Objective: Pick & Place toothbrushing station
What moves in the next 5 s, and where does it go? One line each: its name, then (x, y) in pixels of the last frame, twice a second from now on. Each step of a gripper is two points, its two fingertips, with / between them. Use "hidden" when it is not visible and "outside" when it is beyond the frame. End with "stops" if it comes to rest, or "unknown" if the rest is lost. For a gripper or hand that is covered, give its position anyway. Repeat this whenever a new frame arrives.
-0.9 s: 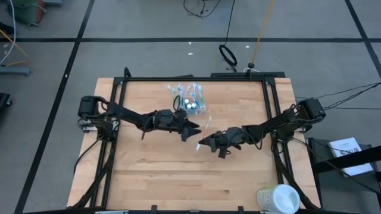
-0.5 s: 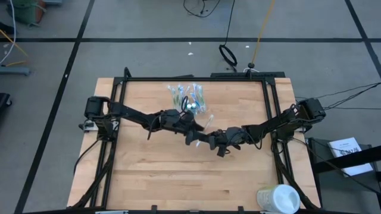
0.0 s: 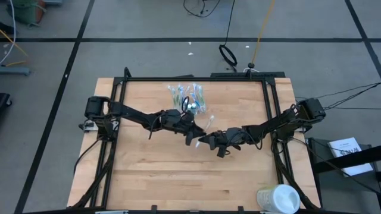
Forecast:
pink and white toothbrush: (205, 131) (203, 122) (202, 113) (201, 113) (202, 114) (202, 115) (204, 112) (206, 104) stops
robot's left gripper: (205, 132)/(206, 134) (205, 128)/(206, 128) (203, 117)/(203, 117) (201, 113)/(201, 113) (202, 115)/(202, 115) (201, 115)/(202, 116) (198, 112)/(199, 117) (192, 110)/(195, 115) (192, 110)/(195, 115) (192, 110)/(195, 115) (189, 106)/(191, 111)
robot's right gripper: (199, 139)/(199, 139) (200, 140)/(199, 140) (205, 122)/(206, 120) (205, 114)/(206, 109) (204, 114)/(205, 110) (204, 112)/(204, 111) (205, 112)/(205, 112) (210, 96)/(210, 96) (207, 97)/(207, 96) (204, 101)/(205, 99) (211, 101)/(214, 96)

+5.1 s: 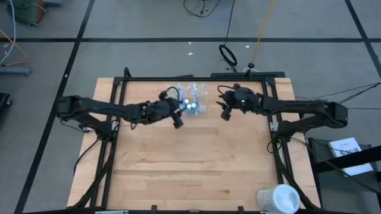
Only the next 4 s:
robot's left gripper: (184, 102)/(187, 108) (150, 86)/(155, 91) (140, 91)/(144, 96) (136, 95)/(140, 100) (139, 99)/(142, 103) (143, 103)/(146, 108) stops
robot's right gripper: (215, 101)/(218, 96) (232, 95)/(234, 89) (241, 94)/(244, 89) (251, 100)/(253, 95) (247, 106)/(248, 101) (242, 109)/(243, 104) stops

